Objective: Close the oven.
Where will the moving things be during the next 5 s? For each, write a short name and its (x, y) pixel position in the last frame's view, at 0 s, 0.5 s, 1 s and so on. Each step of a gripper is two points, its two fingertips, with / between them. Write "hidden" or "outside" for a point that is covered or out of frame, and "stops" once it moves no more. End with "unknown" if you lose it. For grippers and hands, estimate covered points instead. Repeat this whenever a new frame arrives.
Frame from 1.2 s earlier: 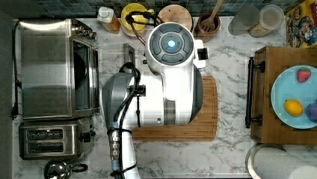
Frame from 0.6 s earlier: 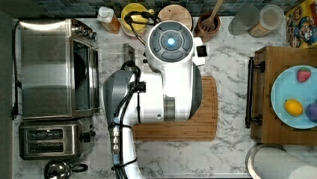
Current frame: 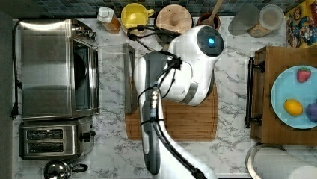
gripper: (159, 65)/(154, 64) (161, 75)/(158, 75) (155, 78)/(151, 78) (142, 78)/(139, 77) (137, 77)/(134, 77) (137, 77)/(134, 77) (140, 74)/(137, 73) (145, 75)/(142, 75) (143, 76)/(140, 76) (142, 66)/(138, 67) (125, 63)/(120, 64)

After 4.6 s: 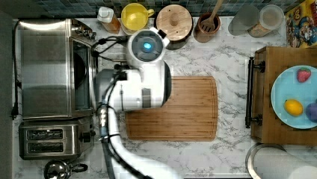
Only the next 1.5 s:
gripper: (141, 64)/(136, 65) (121, 65)/(117, 66) (98, 79)/(94, 80) (94, 77)/(89, 78)

